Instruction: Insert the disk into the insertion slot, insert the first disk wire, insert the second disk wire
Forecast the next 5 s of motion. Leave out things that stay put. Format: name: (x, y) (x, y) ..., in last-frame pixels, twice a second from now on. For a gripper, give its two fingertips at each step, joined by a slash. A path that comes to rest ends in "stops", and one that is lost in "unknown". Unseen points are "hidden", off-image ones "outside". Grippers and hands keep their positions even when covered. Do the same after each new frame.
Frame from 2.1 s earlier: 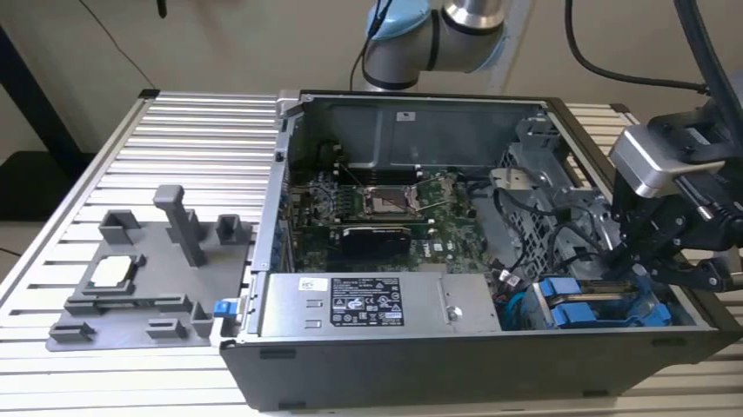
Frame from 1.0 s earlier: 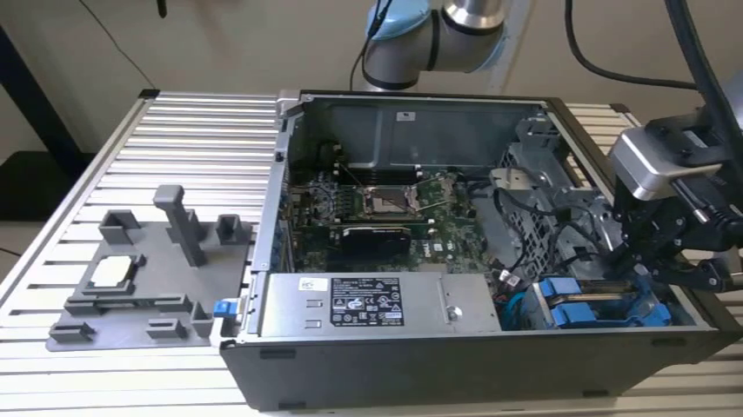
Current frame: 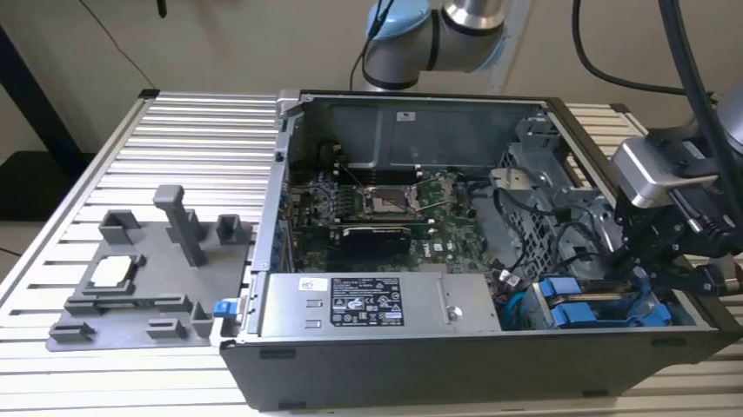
gripper: (620, 265)/(625, 273) (620, 267)/(625, 275) (621, 268)/(626, 276) (621, 268)/(626, 277) (620, 269)/(625, 278) (620, 270)/(625, 278) (618, 272)/(623, 280) (616, 273)/(621, 282) (616, 268)/(624, 283) (625, 258)/(634, 273) (635, 246)/(644, 262)

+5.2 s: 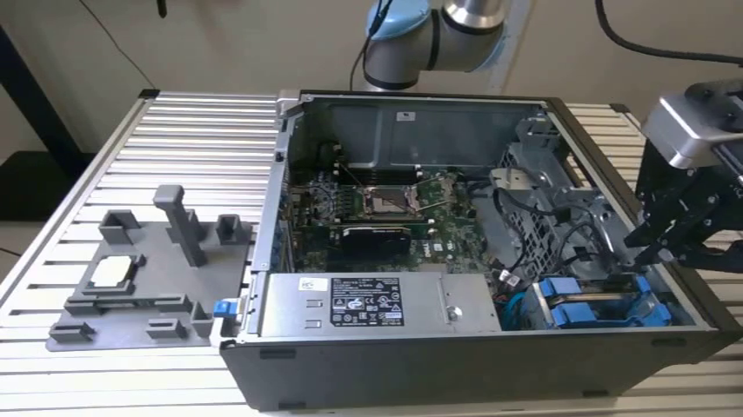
gripper: (638, 241)/(648, 257) (649, 225)/(660, 241) (655, 215)/(667, 231) (652, 212)/(663, 228) (636, 205)/(646, 220) (613, 199)/(622, 214) (595, 192)/(603, 206) (585, 188)/(593, 201) (582, 193)/(592, 206) (569, 195)/(578, 207) (561, 197)/(570, 209)

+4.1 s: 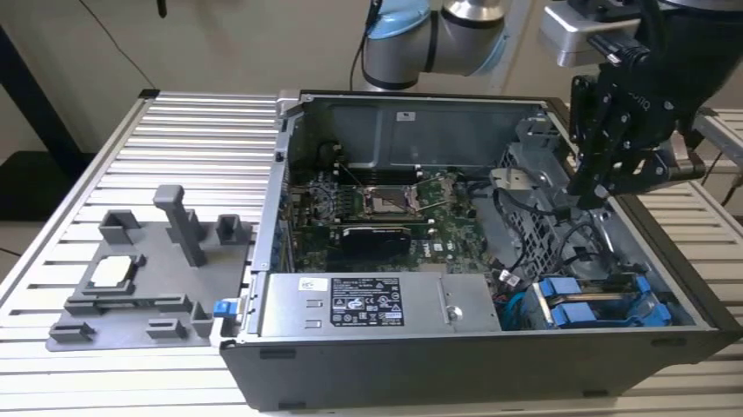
gripper: (580, 193)/(589, 206) (567, 196)/(576, 208) (560, 197)/(570, 209) (560, 194)/(569, 206) (559, 197)/(569, 208) (559, 202)/(568, 213) (557, 205)/(566, 216) (555, 207)/(564, 217) stops

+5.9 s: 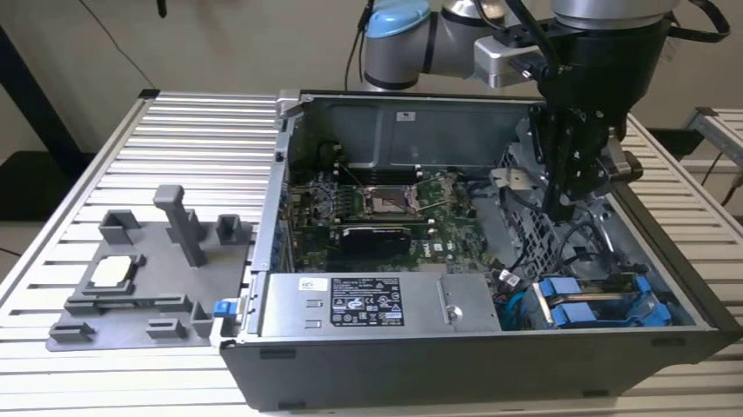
black disk power cable: (524, 212) (524, 212) (524, 211) (524, 211) (525, 211) (526, 211) (527, 212) (534, 214) (541, 217) (546, 220) (549, 222)
gripper: (556, 212)/(559, 216) (556, 212)/(559, 216) (556, 211)/(560, 215) (557, 209)/(561, 213) (558, 208)/(561, 212) (558, 208)/(561, 212) (559, 209)/(562, 213) (570, 217)/(574, 221) (582, 228)/(586, 232) (589, 234)/(592, 238) (593, 239)/(597, 244)

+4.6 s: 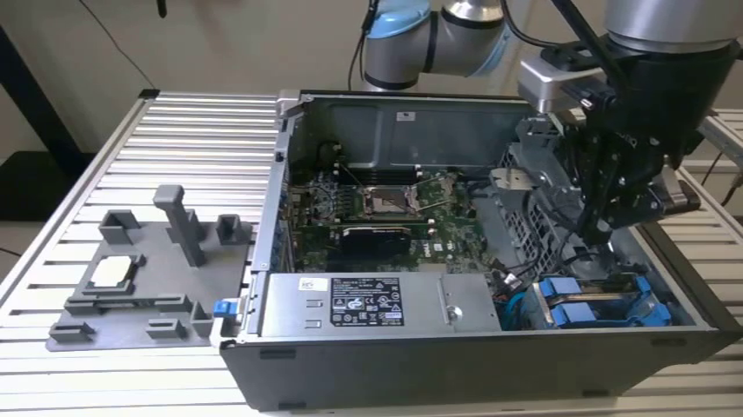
black disk power cable: (547, 220) (550, 222) (553, 224) (556, 226) (560, 228) (563, 232) (567, 235) (562, 232) (558, 228) (553, 223) (549, 223)
gripper: (590, 235)/(594, 239) (594, 240)/(598, 245) (595, 244)/(599, 249) (599, 246)/(603, 250) (610, 252)/(615, 256) (619, 265)/(624, 270) (623, 273)/(628, 278) (616, 263)/(620, 269) (607, 250)/(611, 255) (601, 243)/(604, 249) (593, 244)/(596, 250)

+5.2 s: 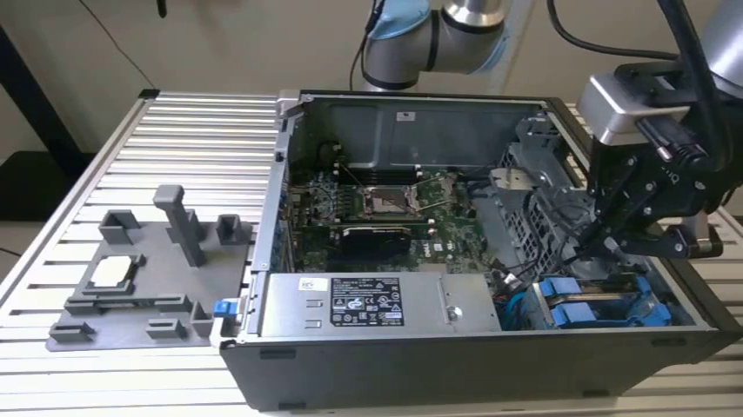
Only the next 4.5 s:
gripper: (592, 244)/(595, 250) (595, 244)/(598, 250) (597, 244)/(601, 250) (598, 244)/(601, 250) (598, 245)/(602, 251) (600, 248)/(603, 254) (600, 252)/(603, 258) (601, 256)/(604, 261) (604, 259)/(607, 264) (604, 262)/(607, 268)

